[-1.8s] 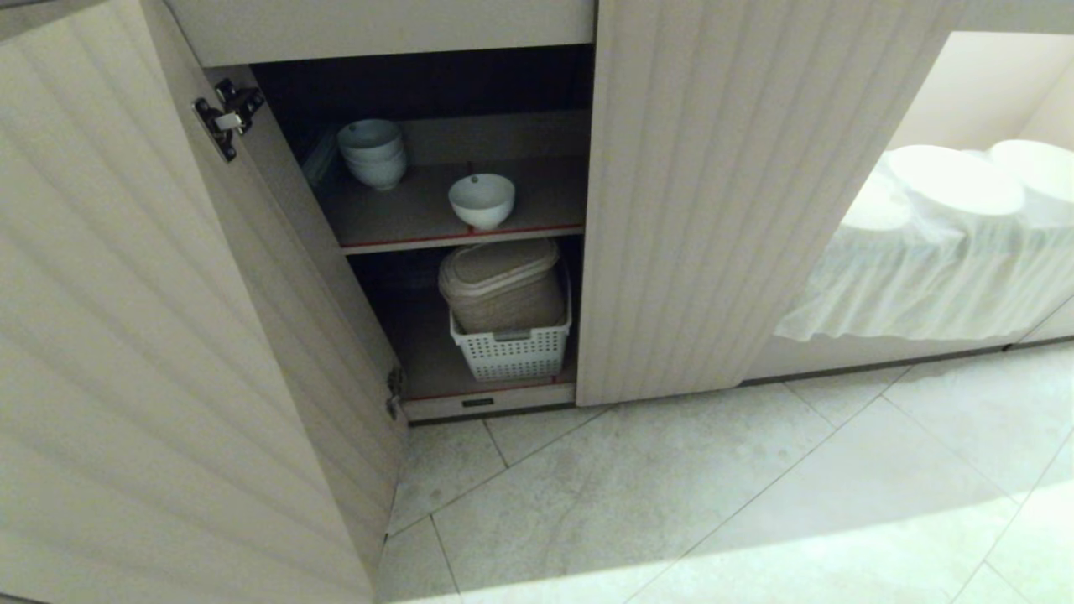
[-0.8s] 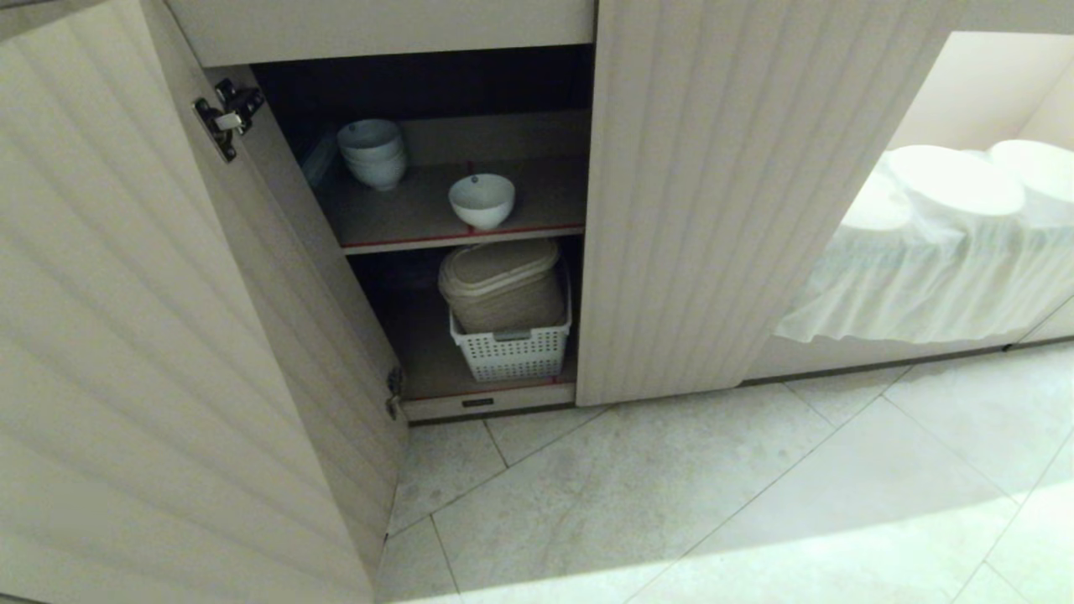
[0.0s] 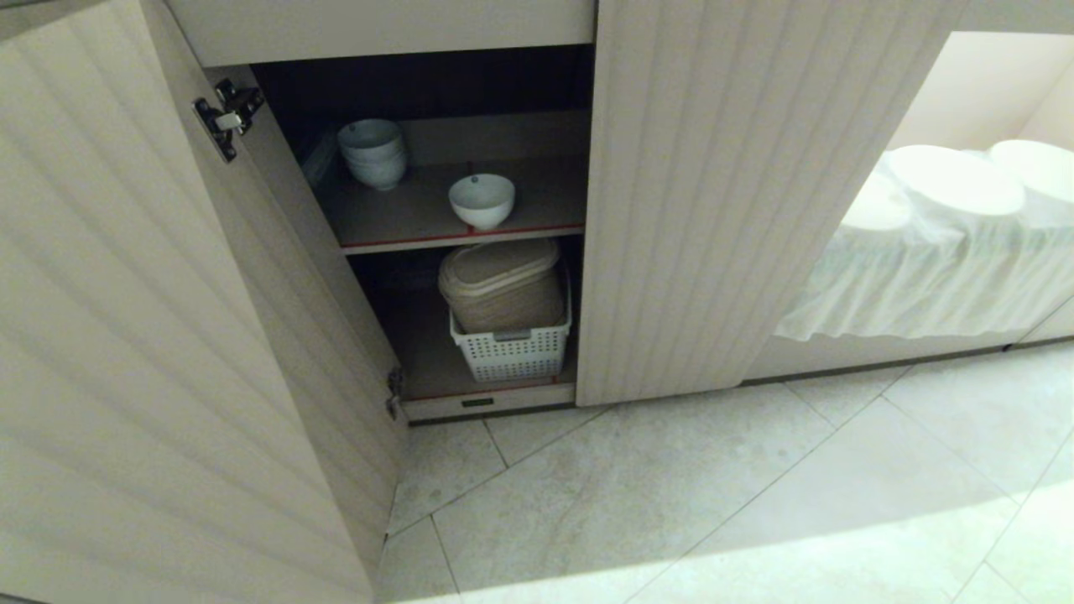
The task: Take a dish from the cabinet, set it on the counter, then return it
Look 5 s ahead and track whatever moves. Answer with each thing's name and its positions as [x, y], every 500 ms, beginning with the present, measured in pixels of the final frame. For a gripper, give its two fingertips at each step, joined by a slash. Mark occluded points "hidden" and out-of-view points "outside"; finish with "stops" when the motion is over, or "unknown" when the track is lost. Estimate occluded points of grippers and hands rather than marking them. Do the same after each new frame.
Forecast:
white bowl: [482, 201] [482, 201] [485, 191] [485, 190] [485, 190] [474, 190] [426, 190] [371, 190] [357, 188] [357, 188] [387, 184]

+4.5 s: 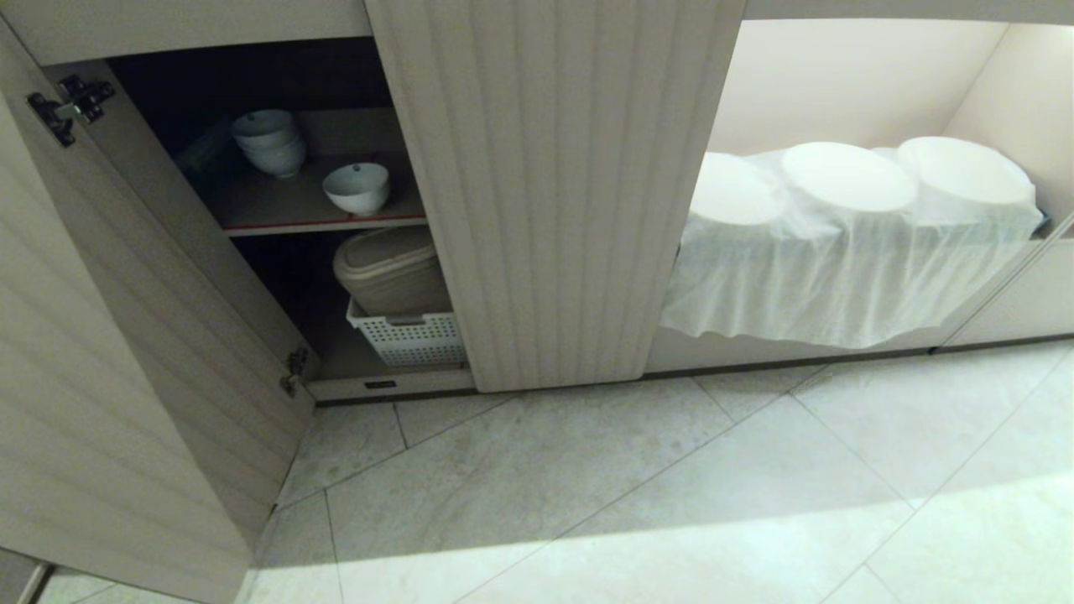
white bowl: [357, 188] [389, 183] [421, 179] [451, 175] [450, 176] [447, 188] [438, 219] [426, 258] [416, 284] stops

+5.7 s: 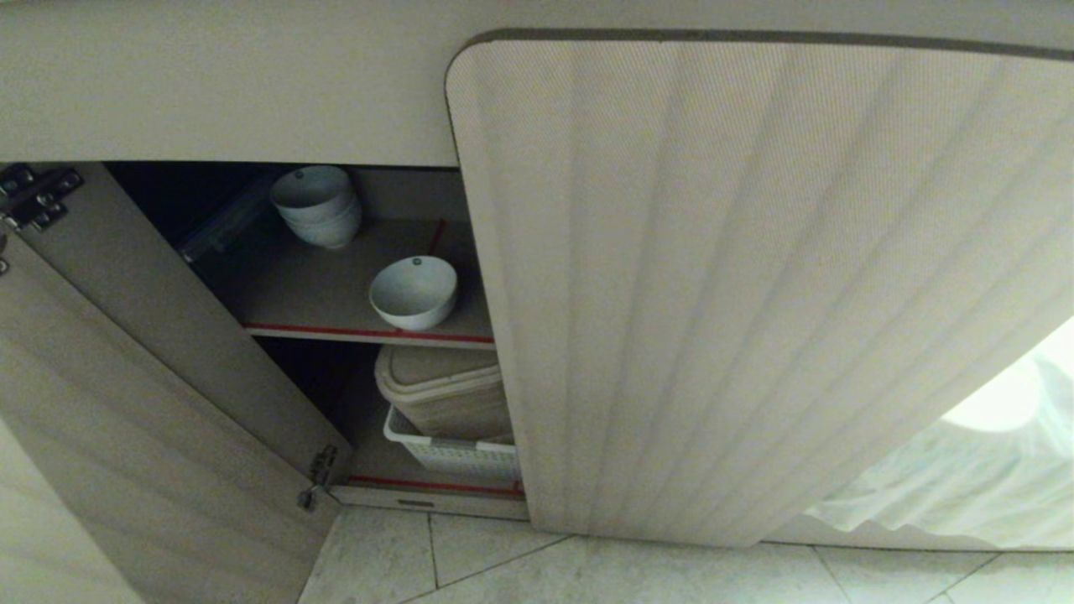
robot's left gripper: outside outside [242, 548]/[245, 548] [305, 484]/[308, 483] [339, 433]/[342, 432] [360, 379]/[362, 378] [360, 371]/[362, 370] [347, 376]/[349, 375] [346, 367]/[347, 366] [348, 352]/[350, 351] [360, 336]/[361, 335]

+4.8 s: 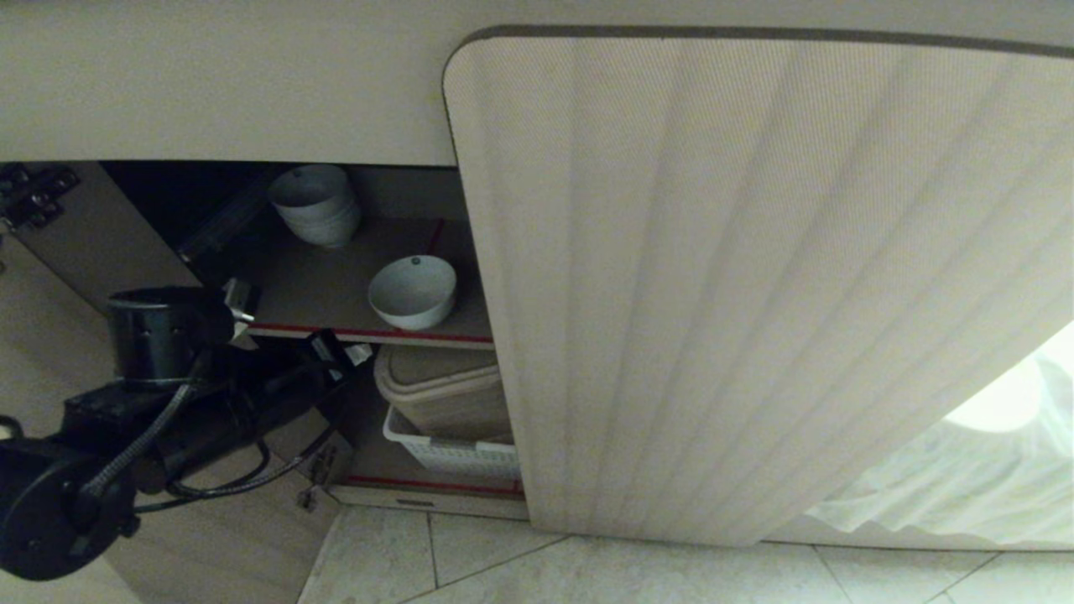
robot's left gripper: [354, 345]/[356, 344] [365, 323]/[366, 322] [367, 314]/[369, 313] [365, 312]/[367, 311] [356, 316]/[357, 314] [339, 326]/[352, 316] [321, 331]/[360, 297] [313, 336]/[363, 293] [314, 339]/[366, 292] [323, 343]/[372, 291] [333, 344]/[383, 293]

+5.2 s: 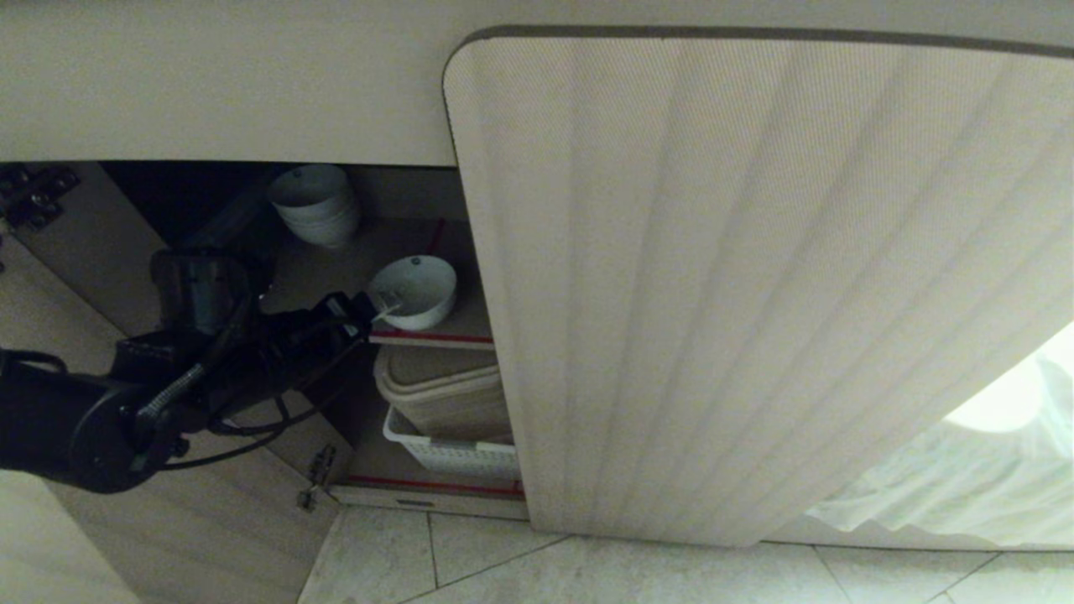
robot's left gripper: [336, 340]/[388, 291] [338, 335]/[390, 287] [341, 326]/[393, 278] [346, 323]/[399, 276] [352, 326]/[408, 282] [354, 325]/[411, 281] [358, 318]/[413, 276] [361, 318]/[416, 276] [363, 318]/[418, 276] [373, 309]/[404, 286] [386, 299]/[388, 297]

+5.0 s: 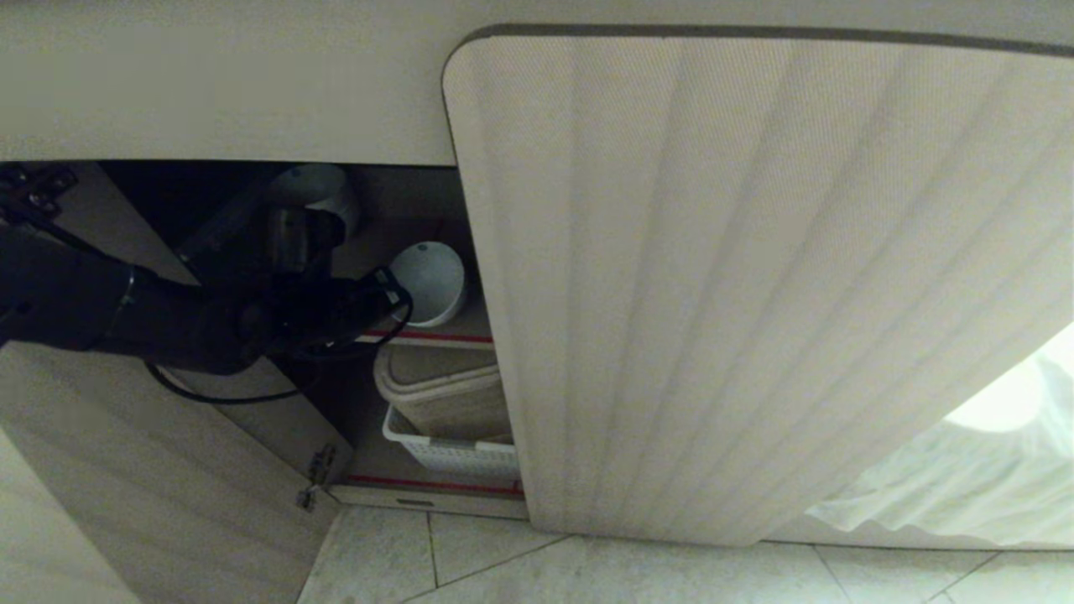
white bowl: [425, 284] [422, 291] [419, 301] [415, 314] [411, 329] [410, 361] [393, 423] [358, 492] [322, 554] [305, 576] [302, 577]
robot's left gripper: [386, 299]/[388, 297] [383, 305]/[385, 303] [379, 313]/[382, 311] [374, 328]/[376, 327] [368, 341]/[370, 340] [367, 368]/[369, 367] [345, 424]/[348, 422] [309, 483]/[312, 482] [267, 543]/[271, 543] [251, 556]/[255, 556] [248, 557]/[252, 557]

